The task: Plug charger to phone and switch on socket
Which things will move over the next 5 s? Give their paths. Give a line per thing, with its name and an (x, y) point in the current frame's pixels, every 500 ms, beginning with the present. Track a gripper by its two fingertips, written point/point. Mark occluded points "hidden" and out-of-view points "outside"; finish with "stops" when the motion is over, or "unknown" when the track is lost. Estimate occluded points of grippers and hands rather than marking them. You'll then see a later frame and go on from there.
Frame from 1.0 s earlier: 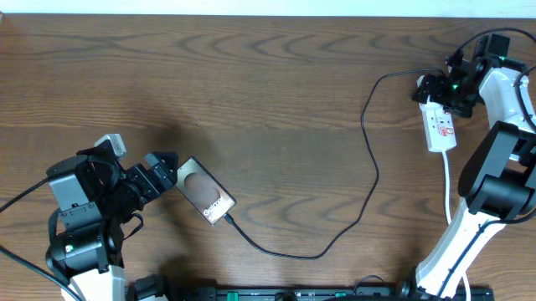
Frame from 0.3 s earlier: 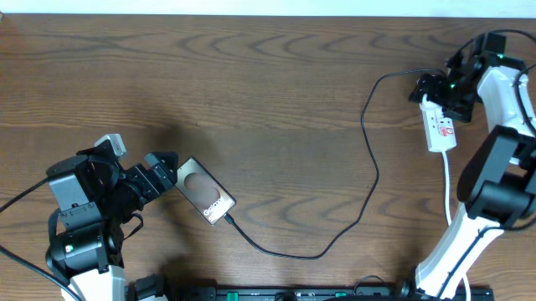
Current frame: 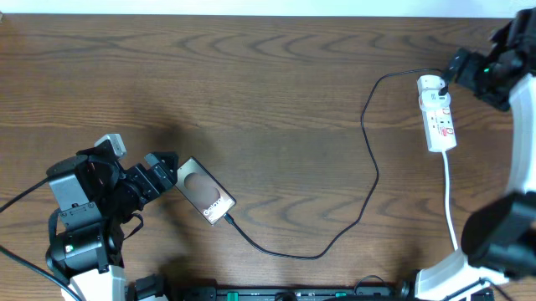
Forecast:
robot's left gripper: (145, 172)/(175, 155) (146, 172)/(176, 155) (166, 173)/(199, 163) (139, 170)/(182, 168) stops
robot's right gripper: (449, 70)/(488, 91) (456, 66)/(496, 89) (456, 66)/(496, 89) (456, 66)/(495, 90) (455, 66)/(495, 90) (455, 66)/(495, 90) (455, 66)/(495, 90) (454, 59)/(494, 82) (393, 83)/(433, 92) (403, 134)/(446, 142) (399, 164)/(441, 172)

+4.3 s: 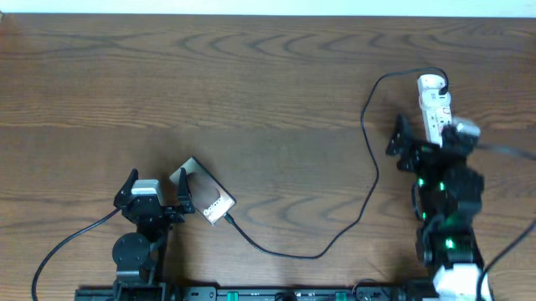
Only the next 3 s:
robot's right gripper: (401, 118)/(444, 127) (403, 153)/(446, 161) (394, 169)/(440, 172) (390, 171)/(437, 170) stops

